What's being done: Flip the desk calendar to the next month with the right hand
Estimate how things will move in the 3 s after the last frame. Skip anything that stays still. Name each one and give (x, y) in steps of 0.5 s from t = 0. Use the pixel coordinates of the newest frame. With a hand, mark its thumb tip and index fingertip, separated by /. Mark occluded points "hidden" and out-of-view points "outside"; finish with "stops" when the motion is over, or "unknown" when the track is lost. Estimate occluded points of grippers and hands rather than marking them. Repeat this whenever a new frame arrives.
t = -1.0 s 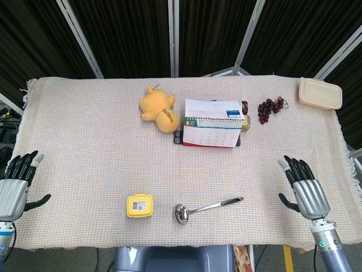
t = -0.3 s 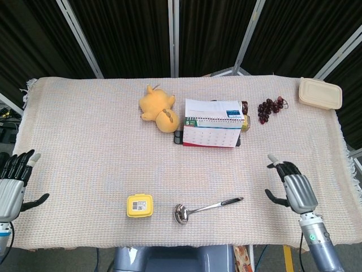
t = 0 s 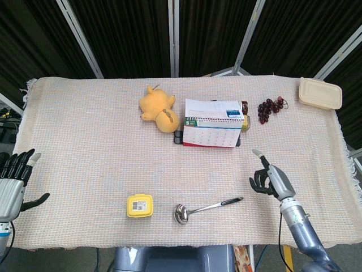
right robot hand: (250, 178)/(253, 150) (230, 169)/(233, 148) (231, 166)/(235, 146) (228, 163)/(232, 145) (221, 158)/(225, 141) (209, 147)/(214, 130) (226, 128)/(221, 113)

